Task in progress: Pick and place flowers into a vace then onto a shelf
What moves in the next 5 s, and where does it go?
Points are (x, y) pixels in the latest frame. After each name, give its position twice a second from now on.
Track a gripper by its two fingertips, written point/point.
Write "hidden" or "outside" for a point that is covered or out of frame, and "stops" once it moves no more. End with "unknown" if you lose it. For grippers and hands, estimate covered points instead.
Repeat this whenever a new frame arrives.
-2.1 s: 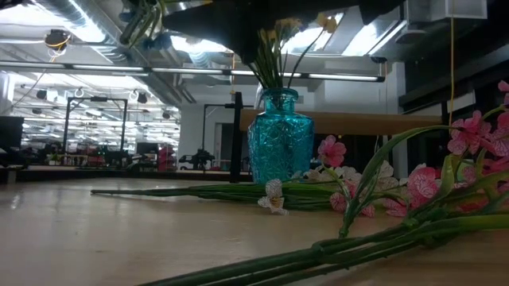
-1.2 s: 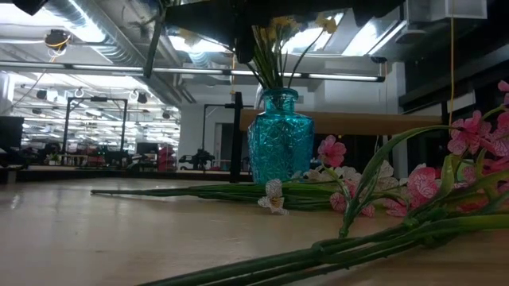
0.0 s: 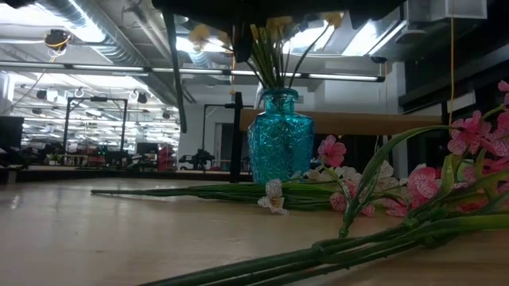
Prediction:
yellow flower bunch: (272, 63) (272, 64) (268, 59) (265, 55) (262, 52) (262, 52) (262, 52) (263, 53) stops
purple flower bunch: (170, 28) (170, 28) (181, 25) (192, 22) (215, 17) (236, 16) (250, 16) (266, 16) (281, 16) stops
robot's left gripper: outside outside outside outside outside (45, 29)/(45, 29) (52, 31)/(52, 31) (60, 34)/(60, 34) (112, 55)/(112, 55) (134, 66)/(134, 66) (135, 67)/(135, 67)
robot's right gripper: outside (155, 4)/(155, 5) outside outside outside outside outside outside outside outside (270, 4)/(270, 4)

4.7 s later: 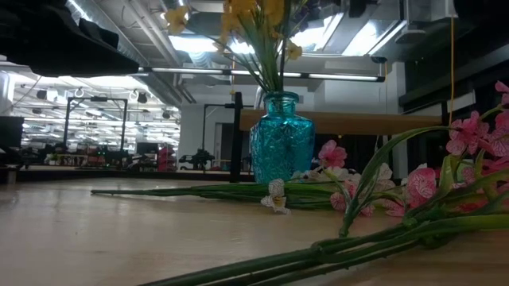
purple flower bunch: (285, 16) (280, 17) (278, 24) (276, 31) (274, 40) (274, 49) (274, 45) (270, 40) (267, 39) (266, 42) (266, 43)
robot's right gripper: outside (269, 5)/(269, 5) (258, 36)/(259, 36) (255, 51)/(256, 52) (253, 62)/(258, 64) (259, 54)/(269, 60) (265, 58)/(275, 65) (263, 37)/(272, 45) (267, 41)/(268, 42) (266, 54)/(267, 55) (264, 48)/(269, 52)

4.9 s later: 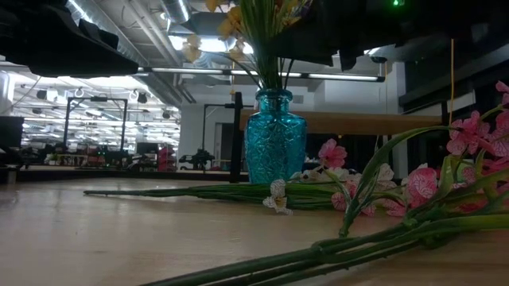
white flower bunch: (281, 192) (281, 192) (281, 192) (281, 192) (281, 192) (281, 192) (281, 192) (262, 191) (215, 188) (172, 179) (135, 163)
pink flower bunch: (402, 208) (402, 208) (402, 208) (402, 208) (402, 208) (402, 208) (402, 208) (394, 208) (377, 207) (367, 207) (370, 207)
robot's left gripper: (135, 68)/(134, 68) (135, 68)/(134, 68) (120, 83)/(120, 83) (145, 114)/(144, 114) (180, 140)/(173, 142) (204, 123)/(191, 130) (210, 169)/(198, 174) (203, 202)/(195, 210) (137, 204)/(135, 204) (66, 165)/(65, 166) (19, 142)/(18, 142)
robot's right gripper: (264, 49)/(268, 53) (270, 40)/(282, 48) (290, 26)/(298, 38) (299, 55)/(300, 56) (300, 58)/(300, 58) (300, 61)/(300, 61) (300, 61)/(301, 62) (301, 64)/(301, 64) stops

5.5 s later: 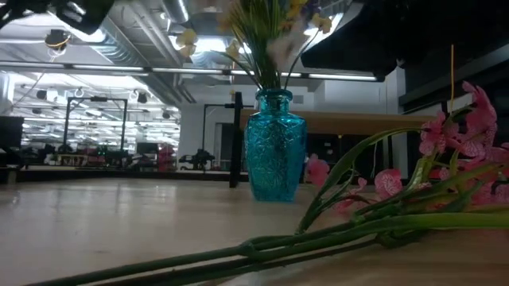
white flower bunch: (171, 8) (99, 20) (127, 22) (155, 23) (156, 19) (152, 15) (150, 14) (139, 12) (147, 8) (173, 12) (180, 16)
robot's right gripper: (300, 63)/(300, 64) (291, 45)/(292, 46) (283, 18)/(283, 18) (268, 4)/(268, 8) outside outside outside outside outside outside outside

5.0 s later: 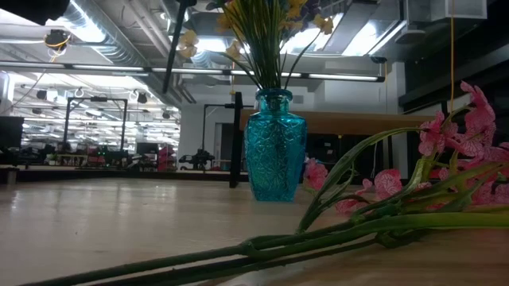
white flower bunch: (180, 16) (182, 16) (148, 13) (165, 15) (247, 19) (268, 23) (270, 27) (272, 31) (274, 37) (274, 41) (274, 44)
robot's left gripper: outside outside outside outside outside outside (115, 2)/(114, 2) stops
robot's right gripper: outside outside outside outside outside outside outside outside outside outside (269, 9)/(269, 9)

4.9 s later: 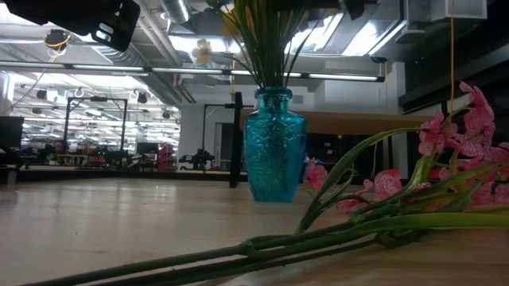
blue glass vase: (275, 145) (266, 145) stops
robot's left gripper: (114, 2)/(114, 2) (114, 3)/(114, 2) (114, 3)/(114, 3) (114, 4)/(113, 3) (115, 5)/(113, 4) (114, 7)/(112, 6) (114, 8)/(111, 6) (142, 48)/(141, 48) (118, 77)/(117, 77) (143, 64)/(141, 62) (129, 74)/(113, 43)
robot's right gripper: (271, 7)/(271, 7) (263, 26)/(263, 26) (253, 28)/(258, 33) (254, 18)/(264, 32) (271, 40)/(280, 48) (297, 36)/(303, 45) (343, 37)/(346, 48) (366, 45)/(365, 57) (355, 54)/(356, 62) (363, 53)/(361, 60) (373, 50)/(368, 56)

